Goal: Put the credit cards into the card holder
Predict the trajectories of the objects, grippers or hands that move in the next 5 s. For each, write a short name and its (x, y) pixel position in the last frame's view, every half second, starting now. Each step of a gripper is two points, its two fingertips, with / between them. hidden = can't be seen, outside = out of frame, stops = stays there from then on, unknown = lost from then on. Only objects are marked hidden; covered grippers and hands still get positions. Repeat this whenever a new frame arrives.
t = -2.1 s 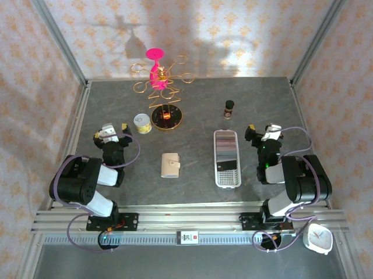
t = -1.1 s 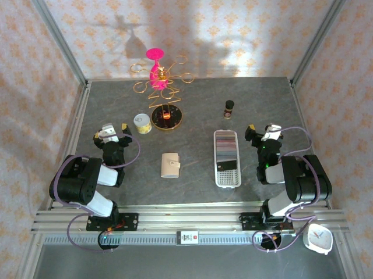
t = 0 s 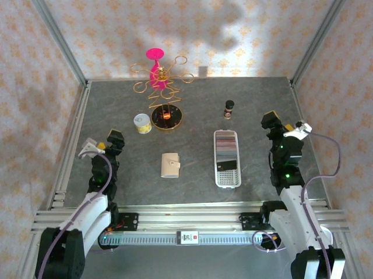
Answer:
beige card holder: (170, 165) (170, 165) (170, 165) (170, 165) (170, 165) (171, 165) (172, 165) (173, 165) (171, 160) (167, 152) (163, 144)
robot's left gripper: (101, 142)/(113, 129) (119, 144)/(130, 133) (136, 153)/(147, 145) (140, 159)/(151, 151) (148, 165)/(158, 159) (156, 168)/(163, 163) (162, 168)/(168, 164) (169, 167)/(172, 165) (168, 157)/(168, 157) (159, 143)/(159, 143) (160, 144)/(160, 144)
robot's right gripper: (273, 112)/(287, 125) (220, 114)/(234, 118) (177, 148)/(180, 148) (176, 154)/(176, 154) (177, 157)/(178, 157) (178, 158)/(178, 158) (178, 158)/(179, 158) (180, 159)/(180, 159) (183, 154)/(185, 154) (173, 143)/(181, 142) (166, 143)/(176, 142)

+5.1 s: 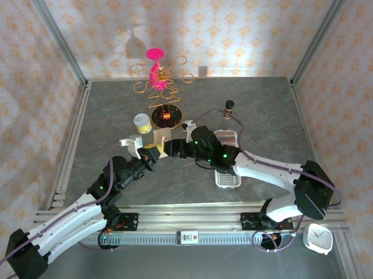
beige card holder: (162, 142) (161, 142) (159, 142) (163, 144) (166, 146) (169, 153) (173, 163) (175, 167) stops
robot's left gripper: (159, 144)/(160, 144) (159, 144)/(159, 144) (155, 144)/(156, 144) (159, 145)/(159, 145) (162, 147)/(163, 147) (165, 153)/(166, 153) (169, 164)/(170, 164) (159, 163)/(169, 162) (158, 158)/(171, 156) (161, 158)/(174, 156) (161, 159)/(175, 158)
robot's right gripper: (165, 145)/(175, 144) (163, 143)/(175, 142) (190, 144)/(201, 144) (180, 144)/(190, 143) (178, 145)/(186, 144) (184, 151)/(184, 151) (188, 165)/(188, 165) (188, 168)/(188, 168) (187, 166)/(187, 166) stops

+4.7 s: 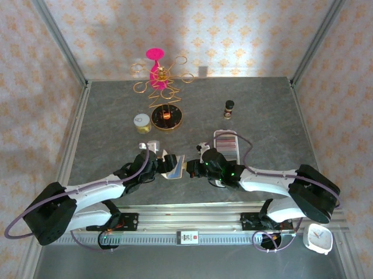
robot's left gripper: (161, 158)/(174, 157) (163, 160)/(176, 160) (165, 163)/(179, 163) (165, 165)/(181, 166) (163, 164)/(177, 164) (159, 164)/(170, 163) (157, 166)/(164, 165) (159, 167)/(163, 166) (161, 167)/(163, 167) (158, 166)/(163, 165) (157, 161)/(161, 160)
robot's right gripper: (186, 165)/(186, 165) (186, 164)/(186, 164) (186, 164)/(186, 164) (186, 164)/(186, 164) (191, 162)/(191, 162) (196, 163)/(196, 163) (199, 164)/(199, 164) (196, 160)/(202, 161) (181, 163)/(183, 163) (175, 168)/(175, 168) (172, 169)/(175, 169)

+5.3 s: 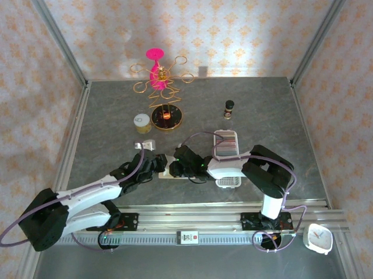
robot's left gripper: (162, 157)/(165, 156) (166, 159)/(166, 159) (165, 162)/(165, 162) (165, 163)/(165, 163) stops
robot's right gripper: (172, 169)/(175, 169) (173, 169)/(175, 169) (174, 170)/(177, 170) (173, 171)/(177, 170) (172, 170)/(175, 170) (172, 170)/(176, 170) (173, 169)/(177, 169) (171, 170)/(175, 170) (169, 170)/(173, 170) (178, 166)/(183, 166) (181, 169)/(188, 169)

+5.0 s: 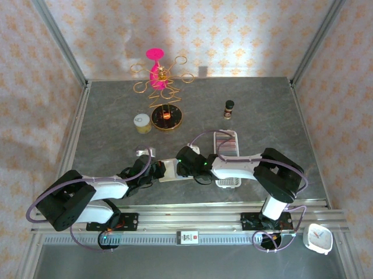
robot's left gripper: (164, 165)/(164, 165) (164, 165)/(164, 165) (158, 166)/(162, 165) (153, 164)/(157, 162) (153, 169)/(158, 167) (155, 169)/(155, 169) (155, 169)/(155, 169) (156, 168)/(156, 168) (156, 168)/(156, 168) (152, 167)/(153, 167) (146, 159)/(152, 158)
robot's right gripper: (180, 169)/(187, 169) (171, 170)/(177, 170) (165, 168)/(171, 169) (166, 168)/(172, 169) (178, 169)/(185, 170) (174, 169)/(182, 170) (164, 170)/(172, 171) (159, 168)/(166, 170) (151, 160)/(157, 161) (155, 139)/(162, 139) (195, 145)/(210, 134)

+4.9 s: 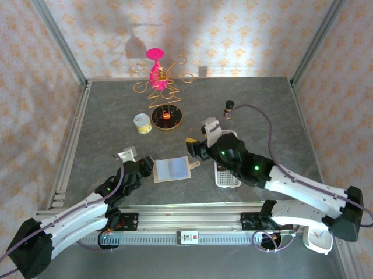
black credit card: (227, 166) (227, 166) hidden hidden hidden hidden hidden hidden hidden (204, 162) (178, 158)
robot's left gripper: (145, 159)/(150, 157) (160, 164)/(163, 163) (158, 170)/(161, 169) (159, 170)/(162, 169) (160, 169)/(162, 169) (161, 169)/(162, 169) (161, 169)/(162, 169) (161, 169)/(162, 169) stops
robot's right gripper: (189, 139)/(202, 131) (225, 159)/(232, 141) (227, 166)/(228, 150) (225, 165)/(224, 154) (225, 162)/(225, 157) (226, 161)/(226, 157) (226, 159)/(226, 157) (228, 158)/(228, 157) (225, 158)/(225, 158) (194, 143)/(195, 143) (178, 162)/(178, 162)

